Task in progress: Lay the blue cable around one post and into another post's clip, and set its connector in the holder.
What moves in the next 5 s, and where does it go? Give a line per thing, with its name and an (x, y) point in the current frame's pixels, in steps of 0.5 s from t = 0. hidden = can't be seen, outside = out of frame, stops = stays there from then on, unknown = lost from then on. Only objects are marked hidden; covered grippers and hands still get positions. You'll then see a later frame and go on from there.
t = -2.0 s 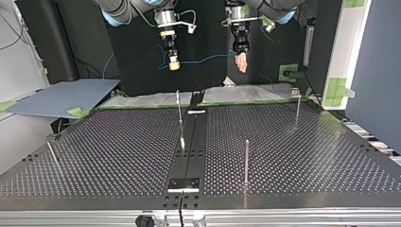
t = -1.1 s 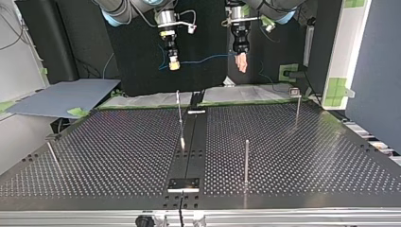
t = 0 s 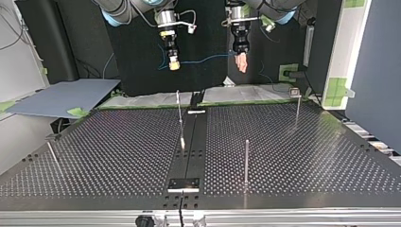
robot's left gripper: (241, 61) (241, 61) (241, 61) (241, 61) (241, 61) (241, 61) (238, 61) (238, 57) (238, 57) (238, 57) (239, 50)

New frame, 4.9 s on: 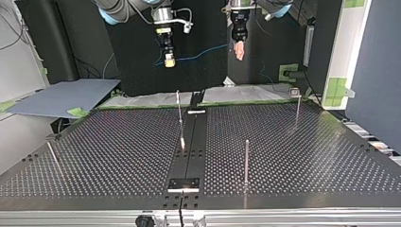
blue cable: (216, 48) (213, 58) (211, 75) (210, 88) (218, 103) (224, 118) (224, 130) (223, 142) (220, 149) (221, 153) (220, 155)
robot's left gripper: (239, 48) (237, 62) (239, 80) (252, 94) (272, 114) (300, 138) (296, 157) (281, 164) (274, 160) (277, 170) (274, 169)
robot's right gripper: (170, 62) (167, 69) (162, 85) (149, 98) (136, 108) (148, 120) (156, 129) (154, 139) (140, 161) (144, 164) (140, 161)

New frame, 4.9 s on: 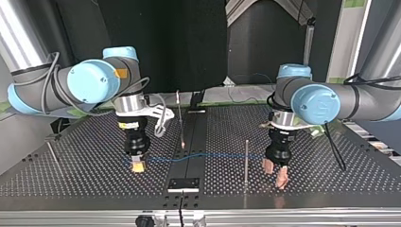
blue cable: (221, 156) (220, 155) (217, 154) (214, 151) (211, 148) (209, 142) (207, 136) (205, 132) (202, 130) (200, 129) (201, 125)
robot's left gripper: (275, 170) (267, 162) (265, 157) (261, 155) (258, 153) (261, 154) stops
robot's right gripper: (141, 161) (139, 150) (132, 139) (127, 130) (128, 120) (134, 103) (139, 84) (132, 63) (123, 62) stops

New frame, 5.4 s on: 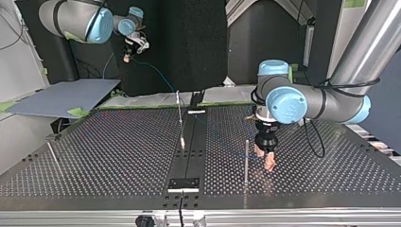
blue cable: (202, 123) (205, 119) (207, 116) stops
robot's right gripper: (129, 59) (135, 45) (136, 44) (132, 52) (135, 60) (130, 69) (124, 79) (115, 89) (117, 88) stops

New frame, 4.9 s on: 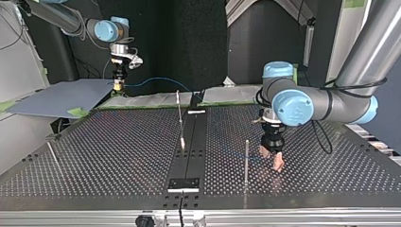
robot's left gripper: (271, 155) (262, 154) (260, 148) (267, 143) (275, 136) (294, 134) (309, 143) (288, 149) (287, 156) (292, 163) (295, 152)

